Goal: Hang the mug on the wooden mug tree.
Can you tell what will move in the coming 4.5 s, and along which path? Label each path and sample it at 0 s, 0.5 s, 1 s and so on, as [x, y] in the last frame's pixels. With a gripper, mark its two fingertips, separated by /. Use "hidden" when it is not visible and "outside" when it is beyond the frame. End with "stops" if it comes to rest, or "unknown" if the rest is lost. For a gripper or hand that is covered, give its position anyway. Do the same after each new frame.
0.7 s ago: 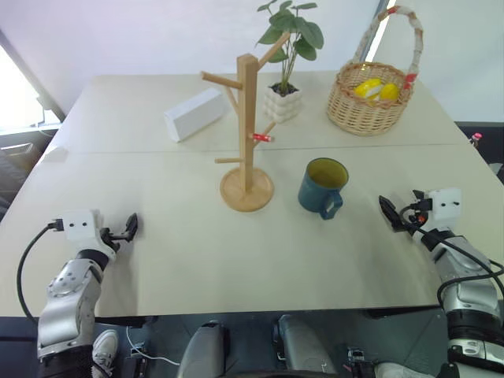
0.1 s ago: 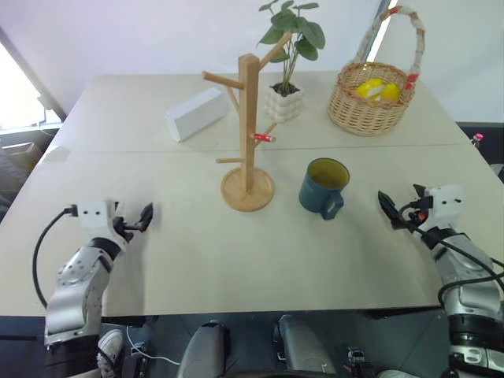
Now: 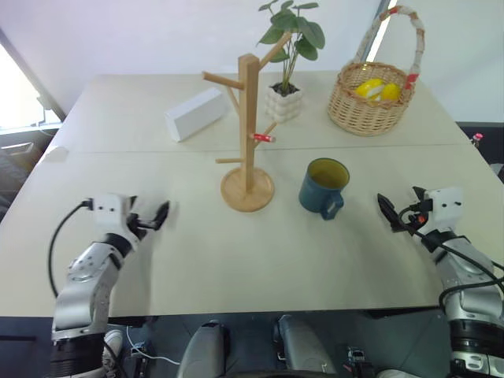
blue mug with yellow interior: [324, 187] [324, 187] [324, 187] [327, 186] [332, 185] [333, 186] [335, 188] [299, 200] [264, 172] [254, 166]
left gripper: [169, 201]/[137, 196] [239, 239]/[219, 214] [274, 267]/[260, 230] [277, 266]/[263, 229] [279, 263]/[264, 226] [279, 259]/[264, 223] [280, 256]/[265, 219] [261, 237]/[242, 205] [225, 202]/[203, 173] [221, 200]/[200, 170]
right gripper: [377, 194]/[413, 187] [346, 221]/[359, 216] [321, 215]/[324, 212] [325, 217]/[334, 212] [333, 222]/[348, 215] [340, 214]/[360, 207] [350, 202]/[361, 198] [320, 189]/[324, 184] [280, 142]/[283, 137] [269, 137]/[272, 132]

